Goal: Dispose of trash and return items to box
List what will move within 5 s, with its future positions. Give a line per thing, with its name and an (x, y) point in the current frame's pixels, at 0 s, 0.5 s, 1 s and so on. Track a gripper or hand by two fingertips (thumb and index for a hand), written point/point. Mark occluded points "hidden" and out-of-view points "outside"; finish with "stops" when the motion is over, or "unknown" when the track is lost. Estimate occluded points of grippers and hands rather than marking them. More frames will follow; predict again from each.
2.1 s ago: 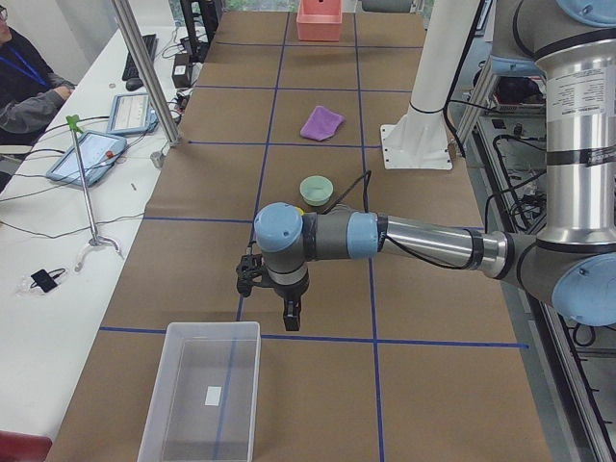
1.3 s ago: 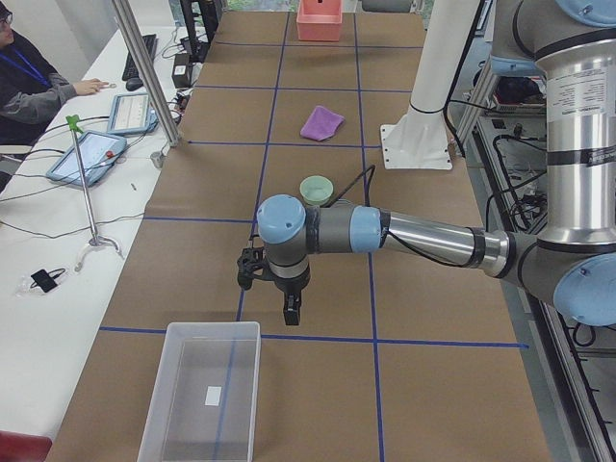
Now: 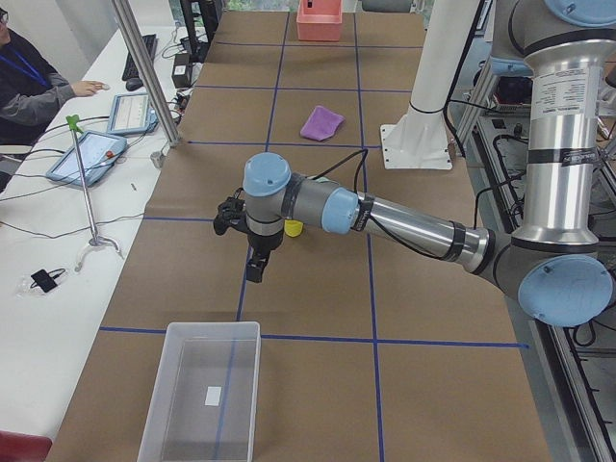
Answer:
yellow cup: (294, 223) (294, 223) (294, 223) (294, 223) (293, 220) (278, 218) (240, 247) (208, 297) (193, 345) (200, 350) (204, 353)
robot's left gripper: (258, 280)/(271, 251) (274, 253)/(283, 227) (283, 245)/(289, 222) (285, 236)/(288, 220) (292, 227)/(292, 227) (280, 220)/(281, 219) (237, 253)/(237, 253) (185, 323)/(185, 323) (188, 356)/(189, 356) (199, 361)/(200, 358) (181, 366)/(195, 343)
robot's right gripper: outside (304, 19)/(302, 10) (303, 33)/(301, 22) (302, 37)/(301, 26) (303, 37)/(301, 26) (301, 38)/(299, 27) (299, 41)/(297, 30) (298, 45)/(296, 34) stops

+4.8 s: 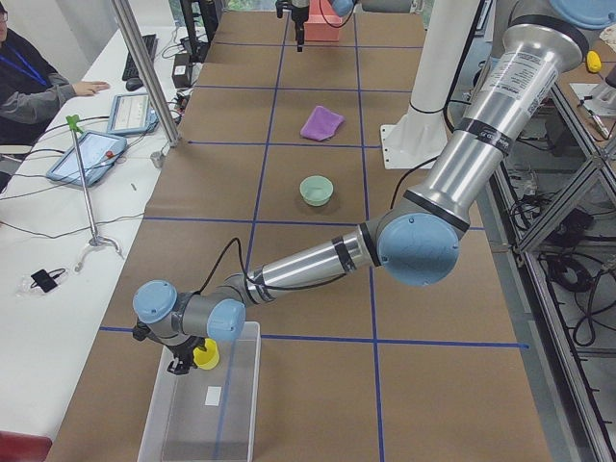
pale green bowl: (316, 191) (316, 191) (316, 191) (316, 190) (315, 187) (314, 184) (311, 183) (285, 207) (259, 231) (232, 295) (203, 388)
robot's left gripper: (195, 365)/(201, 354) (167, 350)/(186, 318) (202, 286)/(213, 256) (268, 222)/(272, 199) (300, 209)/(302, 188) (313, 206)/(315, 192) (312, 192)/(313, 191) (293, 189)/(293, 188) (259, 230)/(259, 229) (203, 311)/(203, 310) (184, 415)/(185, 414)
robot's right gripper: (297, 46)/(295, 35) (297, 46)/(295, 35) (297, 47)/(295, 36) (297, 48)/(295, 37) (297, 52)/(296, 41) (297, 53)/(296, 42) (297, 53)/(296, 42) (295, 54)/(294, 43) (295, 66)/(295, 55) (303, 81)/(303, 70) (309, 89)/(310, 78)

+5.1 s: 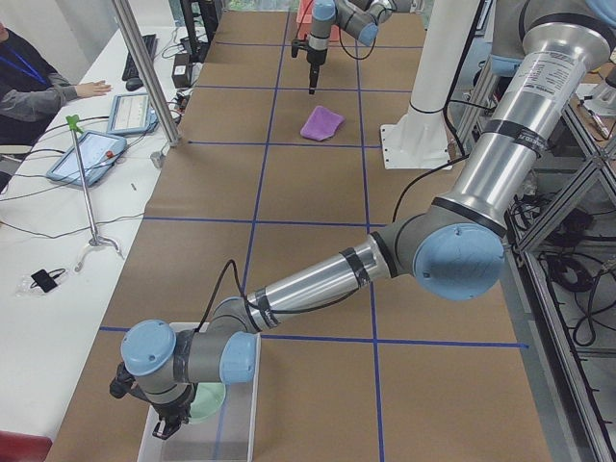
pale green bowl: (200, 398) (209, 414) (213, 425) (208, 425) stops
purple cloth: (321, 123) (321, 123) (321, 123) (321, 123) (320, 121) (308, 98) (295, 70) (287, 42) (293, 15) (302, 7) (312, 12)
hand on the left: (100, 82)/(112, 86) (102, 81)/(113, 85) (103, 81)/(115, 84) (103, 81)/(115, 84) (102, 80)/(113, 83) (82, 74)/(91, 70) (65, 72)/(73, 71) (51, 72)/(59, 73) (48, 73)/(56, 74) (42, 73)/(52, 74) (36, 72)/(47, 75)
robot's left gripper: (185, 421)/(185, 420) (199, 433)/(200, 432) (197, 443)/(210, 419) (192, 436)/(213, 399) (192, 433)/(212, 396) (183, 403)/(200, 365) (206, 348)/(214, 311) (257, 321)/(262, 285) (262, 319)/(267, 284) stops
robot's right gripper: (310, 90)/(310, 78) (316, 96)/(316, 83) (319, 102)/(318, 89) (317, 109)/(316, 98) (315, 104)/(315, 103) (305, 81)/(305, 80) (288, 52)/(288, 51) (280, 19)/(280, 18) outside outside outside

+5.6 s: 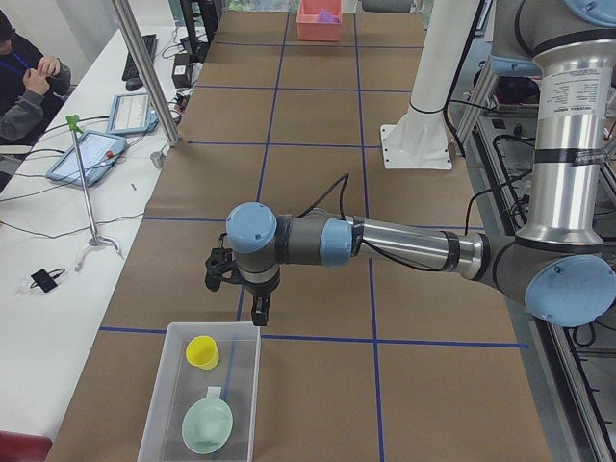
robot's left gripper: (263, 320)/(268, 284) (263, 319)/(268, 284) (263, 320)/(268, 285) (264, 322)/(270, 286) (270, 323)/(276, 289) (273, 323)/(282, 289) (270, 321)/(279, 287) stops

